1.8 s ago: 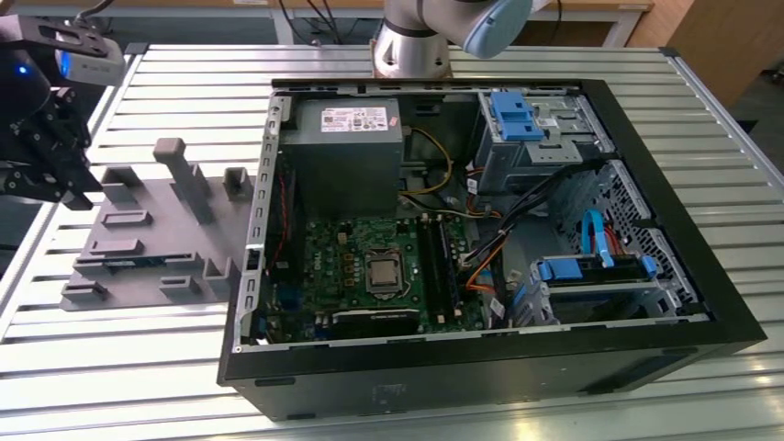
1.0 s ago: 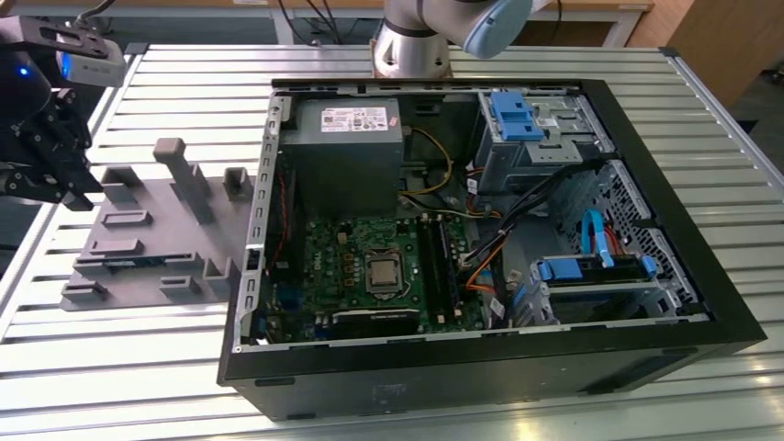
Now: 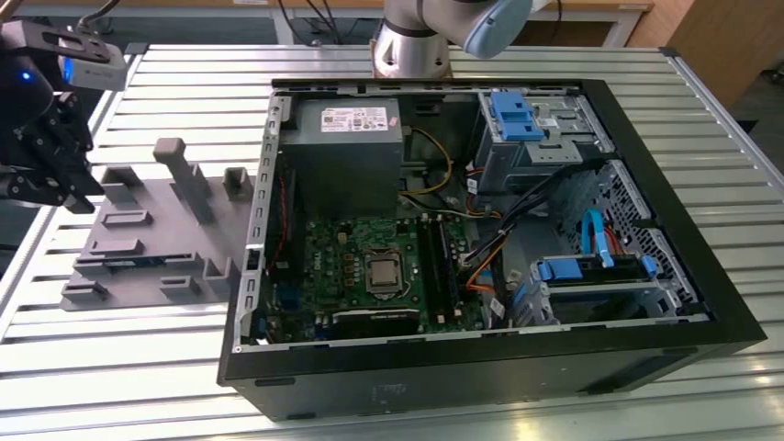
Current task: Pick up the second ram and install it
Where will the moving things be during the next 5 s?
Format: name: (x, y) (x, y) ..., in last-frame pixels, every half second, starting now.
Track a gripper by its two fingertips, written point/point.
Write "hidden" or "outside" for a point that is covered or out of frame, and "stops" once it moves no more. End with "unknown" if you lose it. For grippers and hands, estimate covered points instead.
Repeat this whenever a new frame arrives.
gripper: (98, 199)/(90, 215) (101, 202)/(93, 218) (103, 205)/(95, 221) (105, 207)/(98, 223) (107, 209)/(100, 226) (109, 212)/(102, 228) (111, 215)/(104, 231) (112, 216)/(105, 232) (113, 218)/(106, 234) stops

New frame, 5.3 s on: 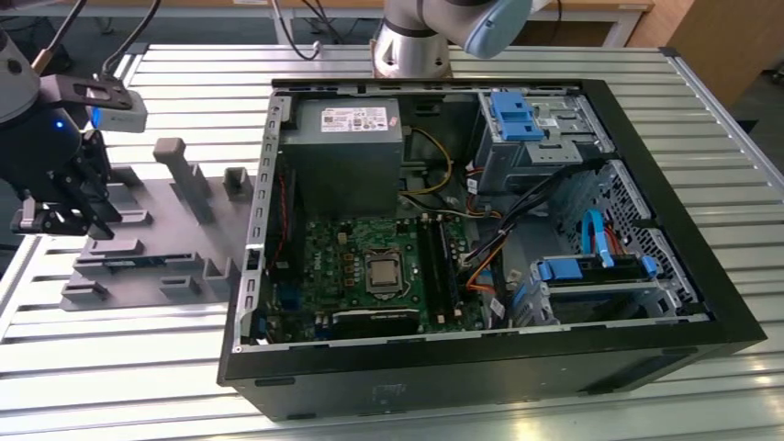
gripper: (115, 225)/(109, 240) (119, 229)/(112, 244) (120, 231)/(114, 247) (121, 232)/(114, 248) (121, 233)/(114, 249) (122, 237)/(115, 253) (124, 240)/(118, 255) (126, 241)/(119, 257) (128, 243)/(122, 259) stops

